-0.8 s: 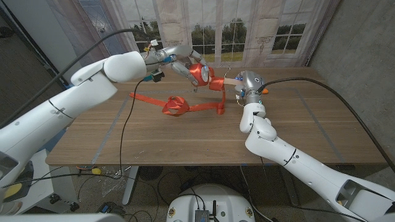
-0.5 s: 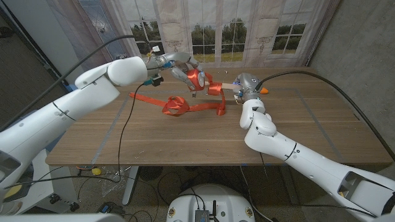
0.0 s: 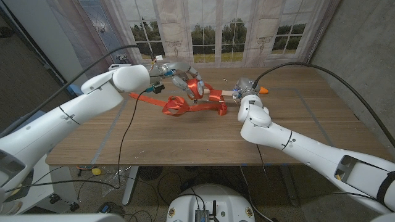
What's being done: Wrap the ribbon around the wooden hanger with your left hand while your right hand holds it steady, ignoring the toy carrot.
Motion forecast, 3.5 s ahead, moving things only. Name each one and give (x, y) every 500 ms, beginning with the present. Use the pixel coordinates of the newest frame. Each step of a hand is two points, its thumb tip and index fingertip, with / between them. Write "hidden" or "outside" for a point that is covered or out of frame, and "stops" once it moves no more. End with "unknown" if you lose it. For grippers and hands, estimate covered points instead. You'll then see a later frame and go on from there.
red ribbon with spool: (192, 101) (190, 103) (189, 105) (188, 107) stops
wooden hanger: (220, 94) (219, 101) (219, 103) stops
left robot hand: (191, 96)/(201, 93) (191, 104)/(199, 101) (190, 108)/(197, 104) (189, 112)/(195, 107) (188, 111)/(192, 104) (187, 100)/(189, 91) (185, 90)/(186, 78) (184, 83)/(185, 71)
right robot hand: (234, 96)/(235, 90) (235, 102)/(236, 96) (234, 102)/(237, 97) (233, 103)/(237, 98) (231, 100)/(235, 96) (226, 92)/(232, 88) (222, 84)/(228, 80) (219, 80)/(225, 75)

